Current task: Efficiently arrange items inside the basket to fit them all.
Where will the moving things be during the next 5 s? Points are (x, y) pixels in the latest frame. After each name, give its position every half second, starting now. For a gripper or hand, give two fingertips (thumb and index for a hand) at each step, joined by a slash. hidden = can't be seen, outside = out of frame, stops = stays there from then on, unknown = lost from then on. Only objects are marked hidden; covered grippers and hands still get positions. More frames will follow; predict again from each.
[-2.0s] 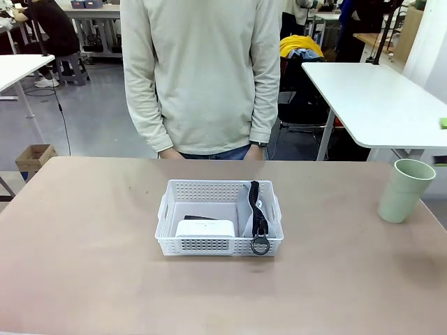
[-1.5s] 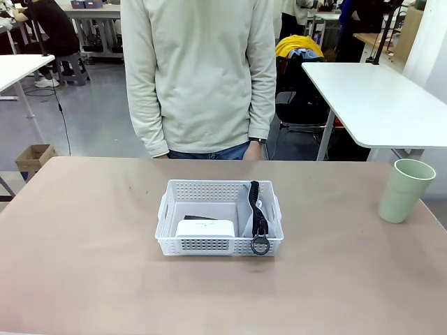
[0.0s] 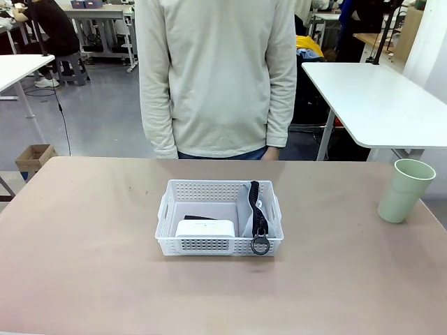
human hand on the right: (259, 167)/(264, 177) (266, 168)/(270, 178) (267, 167)/(272, 178) (266, 167)/(271, 177) (265, 167)/(270, 177) (265, 167)/(270, 177) (266, 168)/(271, 179) stops
robot's right gripper: outside (436, 222)/(429, 238) (421, 220)/(412, 236) (416, 208)/(407, 224) (413, 194)/(403, 209) (401, 190)/(394, 205) (390, 191)/(384, 206) (385, 185)/(381, 201) (383, 186)/(381, 199) (383, 187)/(381, 198) (385, 193)/(386, 197)

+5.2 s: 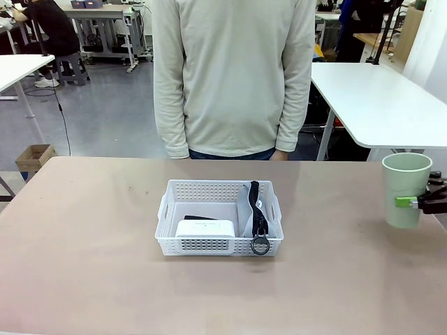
light green cup: (405, 189) (377, 191) (286, 183) (241, 182) (228, 183) (223, 185) (218, 186) (213, 187) (209, 188) (209, 190) (211, 195)
robot's right gripper: (388, 190)/(392, 202) (360, 200)/(366, 205) (282, 185)/(286, 207) (237, 182)/(234, 207) (216, 174)/(213, 200) (217, 178)/(213, 203) (215, 180)/(211, 205) (219, 182)/(214, 205) (210, 184)/(204, 206) (210, 188)/(205, 209) (211, 190)/(207, 211)

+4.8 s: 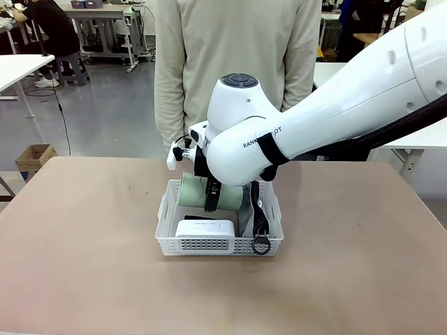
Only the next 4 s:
light green cup: (210, 192) (211, 199) (206, 203) (206, 205) stops
human hand on the left: (193, 173)/(188, 183) (192, 173)/(187, 183) (190, 174)/(185, 184) (188, 174)/(183, 184) (185, 175)/(180, 185) (184, 175)/(179, 185) (186, 172)/(182, 182) (189, 168)/(184, 178) (190, 167)/(184, 177)
robot's right gripper: (211, 189)/(206, 211) (211, 190)/(207, 212) (210, 189)/(208, 214) (210, 175)/(207, 200) (241, 169)/(230, 193) (307, 168)/(301, 168) (438, 182)/outside outside outside

